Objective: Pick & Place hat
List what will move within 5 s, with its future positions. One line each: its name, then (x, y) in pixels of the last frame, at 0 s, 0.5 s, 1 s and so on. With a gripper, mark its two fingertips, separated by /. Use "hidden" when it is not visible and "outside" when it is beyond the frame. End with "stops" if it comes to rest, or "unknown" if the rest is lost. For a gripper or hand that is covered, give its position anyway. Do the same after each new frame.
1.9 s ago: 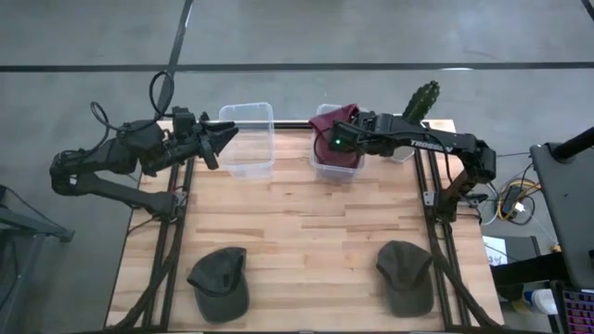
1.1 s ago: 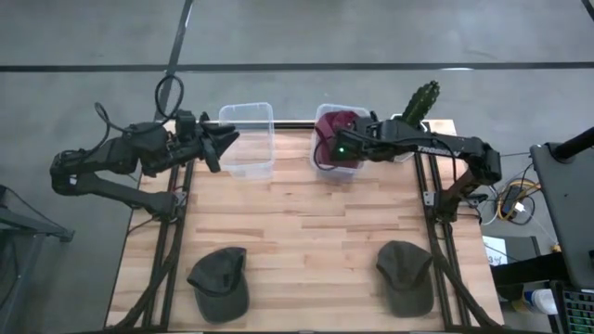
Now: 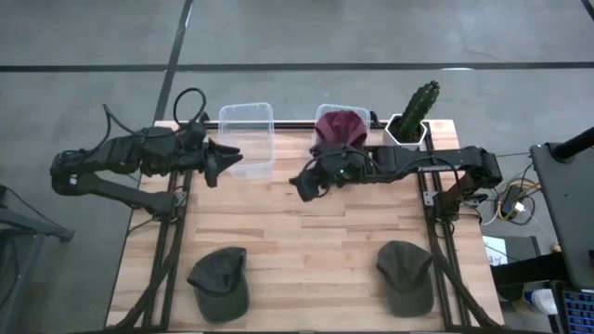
robot's left gripper: (238, 149)/(241, 154) (239, 158)/(241, 160) (237, 164)/(240, 167) (227, 175)/(231, 179) (236, 203)/(241, 205) (242, 239)/(247, 237) (251, 248)/(257, 246) (240, 273)/(247, 272) (232, 286)/(239, 285) (199, 294)/(208, 294) (196, 296)/(205, 296)
robot's right gripper: (290, 181)/(300, 175) (287, 228)/(294, 219) (274, 258)/(280, 249) (258, 271)/(264, 265) (280, 239)/(286, 229) (314, 207)/(318, 193) (325, 207)/(328, 192) stops

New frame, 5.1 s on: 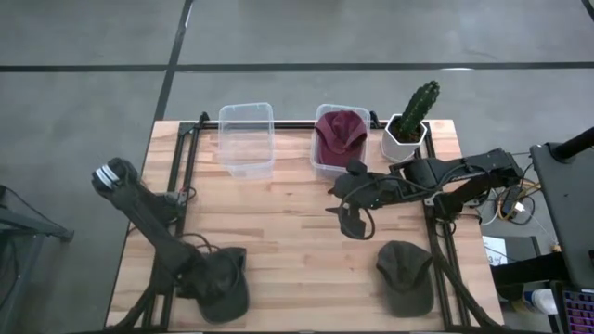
dark grey cap: (220, 284) (220, 284) (226, 282) (245, 280) (257, 280) (257, 280) (257, 280) (260, 280) (267, 271) (286, 243) (288, 213)
robot's left gripper: (193, 299)/(202, 299) (191, 302)/(200, 302) (202, 299)/(210, 299) (222, 285)/(222, 285) (230, 285)/(230, 285) (228, 285)/(235, 284) (226, 283)/(237, 282) (236, 285)/(246, 284) (247, 281)/(248, 281) (273, 253)/(273, 253) (277, 226)/(277, 226)

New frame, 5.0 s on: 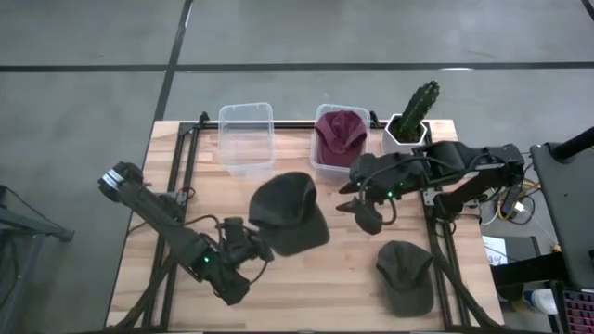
dark grey cap: (288, 213) (267, 183) (249, 150) (242, 131) (249, 135) (256, 138) (256, 145) stops
robot's left gripper: (277, 226)/(277, 226) (255, 196)/(256, 196) (228, 152)/(228, 152) (225, 127)/(226, 127) (234, 134)/(235, 134) (236, 138)/(239, 138) (230, 137)/(239, 136) (252, 136)/(259, 135) (265, 140)/(271, 140) (274, 146)/(280, 146) (279, 154)/(283, 157)
robot's right gripper: (338, 209)/(340, 194) (334, 213)/(336, 199) (327, 211)/(329, 196) (322, 199)/(326, 184) (320, 195)/(324, 180) (320, 192)/(324, 178) (319, 190)/(324, 175) (336, 197)/(342, 184) (365, 216)/(373, 206) (395, 251)/(406, 241) (402, 278)/(416, 273)

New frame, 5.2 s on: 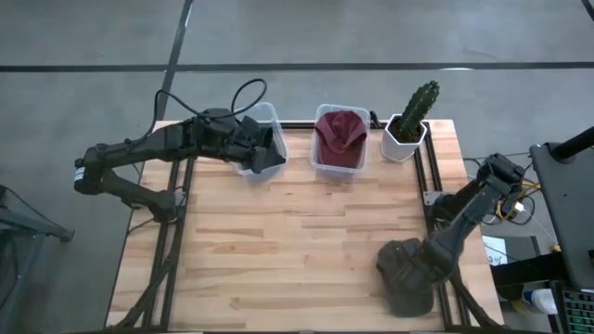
dark grey cap: (406, 277) (406, 277) (406, 277) (405, 280) (390, 280) (358, 262) (331, 221) (316, 183) (305, 165) (292, 158) (274, 148)
robot's left gripper: (279, 155)/(283, 158) (279, 156)/(283, 159) (279, 156)/(283, 159) (279, 156)/(283, 158) (279, 157)/(283, 160) (277, 167)/(280, 170) (273, 180)/(277, 186) (272, 180)/(277, 187) (271, 174)/(277, 181) (270, 174)/(270, 174) (244, 143)/(245, 143)
robot's right gripper: (410, 285)/(424, 281) (421, 292)/(435, 289) (423, 285)/(437, 281) (421, 287)/(433, 283) (418, 290)/(418, 290) (381, 272)/(381, 272) (351, 239)/(351, 239) (334, 196)/(334, 196) (323, 183)/(323, 183) (318, 180)/(319, 180) (312, 185)/(323, 177)

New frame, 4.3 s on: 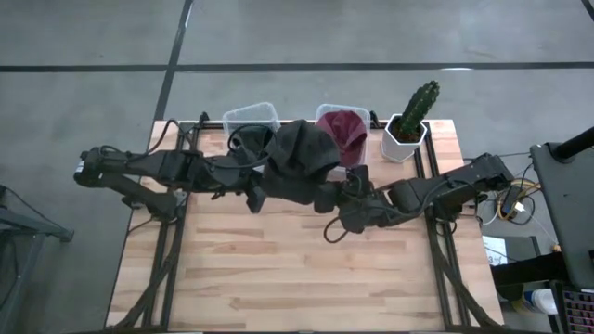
dark grey cap: (299, 162) (281, 152) (263, 142) (249, 136) (252, 141) (255, 147) stops
robot's left gripper: (271, 177)/(272, 179) (257, 155)/(257, 155) (240, 134)/(241, 134) (237, 152)/(237, 152) (239, 147)/(239, 147) (244, 157)/(246, 156) (246, 152)/(253, 148) (257, 150)/(259, 149) (263, 156)/(263, 156) (253, 170)/(253, 170) (238, 173)/(238, 173)
robot's right gripper: (320, 182)/(320, 182) (315, 182)/(321, 179) (312, 187)/(324, 174) (312, 185)/(322, 171) (314, 190)/(323, 175) (314, 190)/(323, 175) (314, 190)/(323, 175) (317, 195)/(319, 193) (300, 205)/(300, 205) (301, 204)/(301, 204) (341, 174)/(341, 174)

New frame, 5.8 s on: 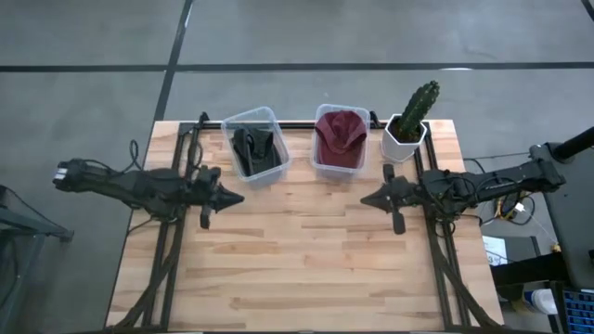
robot's left gripper: (241, 195)/(241, 195) (240, 206)/(240, 206) (237, 211)/(237, 211) (231, 212)/(231, 212) stops
robot's right gripper: (359, 200)/(359, 200) (368, 212)/(368, 212) (370, 213)/(370, 213) (372, 214)/(372, 214) (375, 213)/(375, 213) (381, 207)/(381, 207) stops

